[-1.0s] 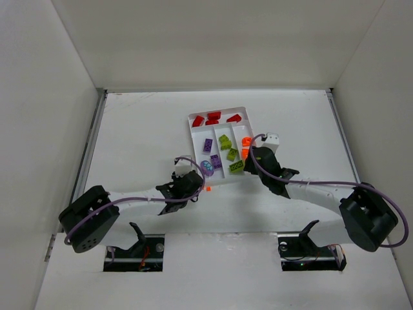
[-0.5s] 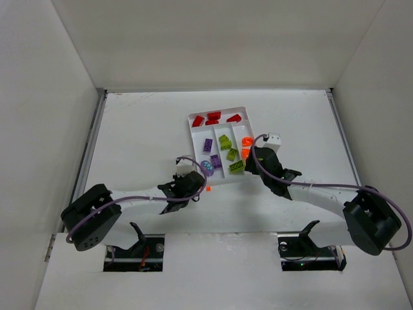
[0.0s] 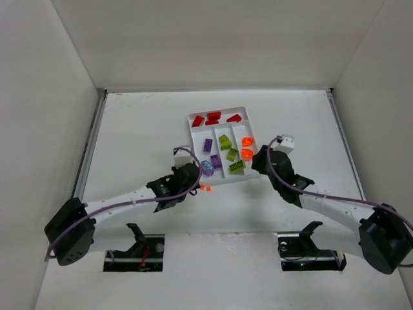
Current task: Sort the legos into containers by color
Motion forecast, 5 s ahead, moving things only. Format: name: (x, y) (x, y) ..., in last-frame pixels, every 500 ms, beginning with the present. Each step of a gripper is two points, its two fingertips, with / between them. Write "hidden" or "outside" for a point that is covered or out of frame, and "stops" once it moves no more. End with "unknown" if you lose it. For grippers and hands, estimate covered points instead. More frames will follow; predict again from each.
robot's left gripper: (193, 176)/(197, 176) (230, 142)/(233, 142) (242, 131)/(250, 131) (233, 130)/(240, 131) (189, 171)/(193, 170) (182, 183)/(187, 182) (183, 185)/(188, 184) (185, 186)/(190, 185) (192, 191)/(200, 192) (196, 188)/(204, 189) (197, 187)/(205, 187)
robot's right gripper: (254, 156)/(264, 159) (268, 156)/(270, 156) (267, 154)/(271, 156) (253, 159)/(253, 159) (212, 179)/(219, 177) (208, 190)/(216, 188) (208, 189)/(215, 188) (209, 188)/(212, 187) (215, 186)/(217, 186) (249, 158)/(252, 158) (246, 148)/(255, 150)

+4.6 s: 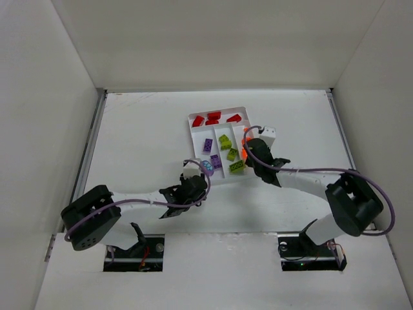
robot's left gripper: (197, 187)/(204, 188) (198, 187)/(205, 187) (202, 184)/(206, 185) (203, 186)/(209, 187) (204, 189)/(207, 189) (220, 163)/(223, 164) (242, 137)/(245, 137) (241, 132)/(253, 134) (212, 126)/(236, 127) (147, 171)/(170, 162) (135, 187)/(155, 172)
robot's right gripper: (250, 155)/(253, 155) (247, 145)/(255, 147) (247, 147)/(256, 149) (249, 147)/(259, 149) (250, 147)/(260, 149) (268, 147)/(276, 151) (274, 146)/(279, 149) (274, 146)/(279, 150) (274, 146)/(280, 150) (279, 147)/(288, 153) (280, 148)/(290, 154)

